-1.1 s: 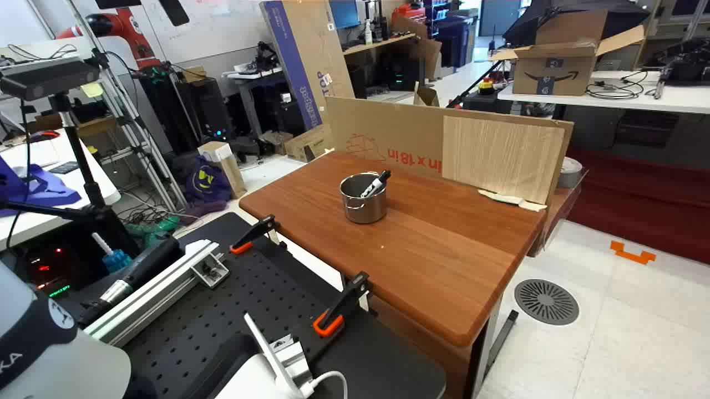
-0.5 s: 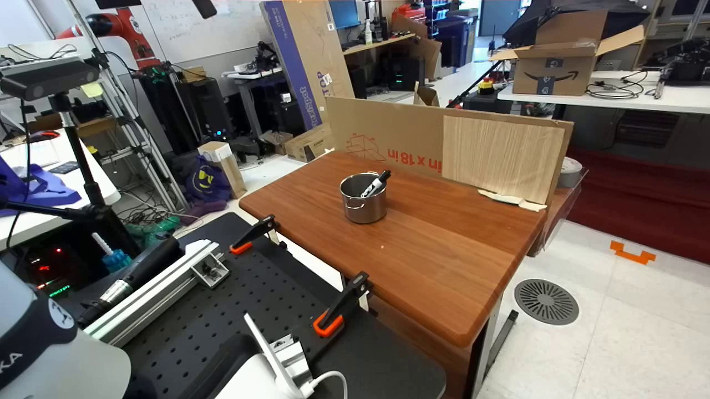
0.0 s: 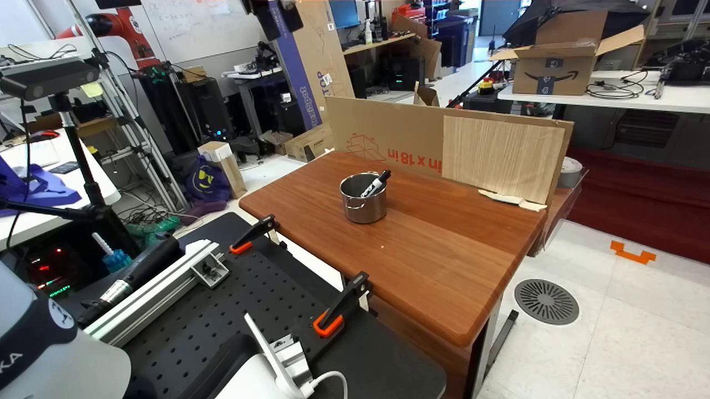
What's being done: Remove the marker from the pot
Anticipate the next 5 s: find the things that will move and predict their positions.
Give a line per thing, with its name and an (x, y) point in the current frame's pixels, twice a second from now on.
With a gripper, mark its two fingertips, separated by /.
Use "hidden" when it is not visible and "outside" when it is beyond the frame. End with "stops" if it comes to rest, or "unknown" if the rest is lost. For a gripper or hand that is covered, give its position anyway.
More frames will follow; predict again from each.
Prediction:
black and white marker: (371, 190) (371, 190) (371, 190) (371, 190) (371, 190) (370, 188) (368, 181) (365, 143) (344, 130) (328, 149) (332, 165)
black robot gripper: (295, 30)/(252, 12) (342, 81)/(316, 76) (373, 123)/(350, 112) (386, 159)/(366, 144) (387, 180)/(371, 166) (385, 181)/(377, 171) (383, 171)/(379, 166) (381, 130)/(376, 125) (357, 115)/(352, 111) (340, 136)/(334, 132) (346, 155)/(340, 151)

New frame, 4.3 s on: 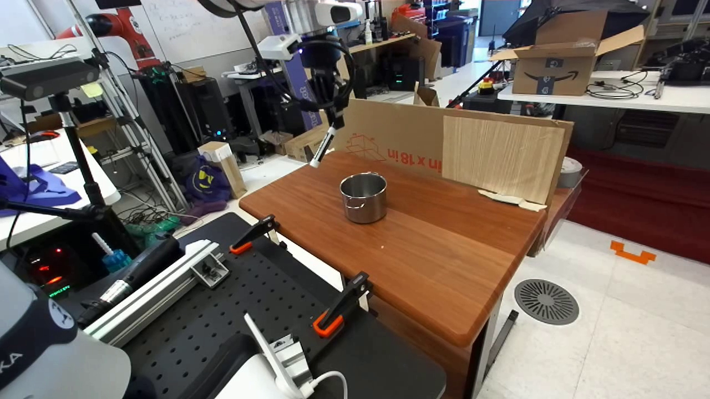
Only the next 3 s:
black and white marker: (326, 141) (330, 157) (334, 174) (338, 186) (341, 188) stops
black robot gripper: (337, 127)/(332, 123) (343, 147)/(338, 142) (349, 166)/(343, 161) (355, 177)/(347, 172) (360, 174)/(345, 168) (365, 171)/(343, 163) (368, 170)/(342, 161)

